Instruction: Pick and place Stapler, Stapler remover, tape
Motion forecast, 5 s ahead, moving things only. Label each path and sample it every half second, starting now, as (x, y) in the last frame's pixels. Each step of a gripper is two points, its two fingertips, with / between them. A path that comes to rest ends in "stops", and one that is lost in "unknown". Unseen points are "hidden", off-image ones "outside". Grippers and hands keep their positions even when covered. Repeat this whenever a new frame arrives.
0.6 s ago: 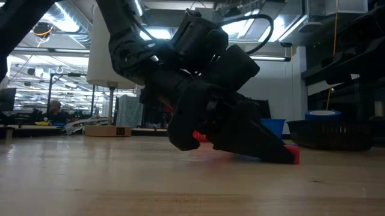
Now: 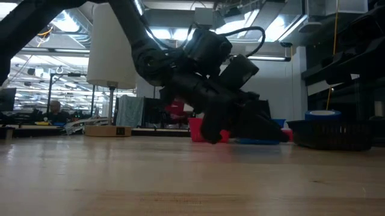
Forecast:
small red block: (285, 136) (263, 126) (242, 116) (220, 107) hidden hidden hidden hidden hidden hidden hidden
robot's left gripper: (287, 136)/(287, 138) (274, 95)/(274, 96) (245, 101)/(246, 102) (218, 107)/(219, 108) (215, 118)/(216, 120) (222, 110)/(225, 115) (214, 105)/(216, 108) (186, 103)/(186, 106) (149, 107)/(149, 108) (127, 105)/(123, 106) (117, 93)/(112, 93)

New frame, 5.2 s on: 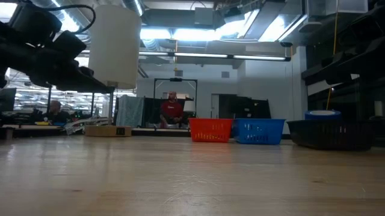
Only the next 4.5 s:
robot's left gripper: (111, 92)/(106, 91) (110, 84)/(106, 84) (109, 80)/(101, 76) (109, 76)/(102, 74) stops

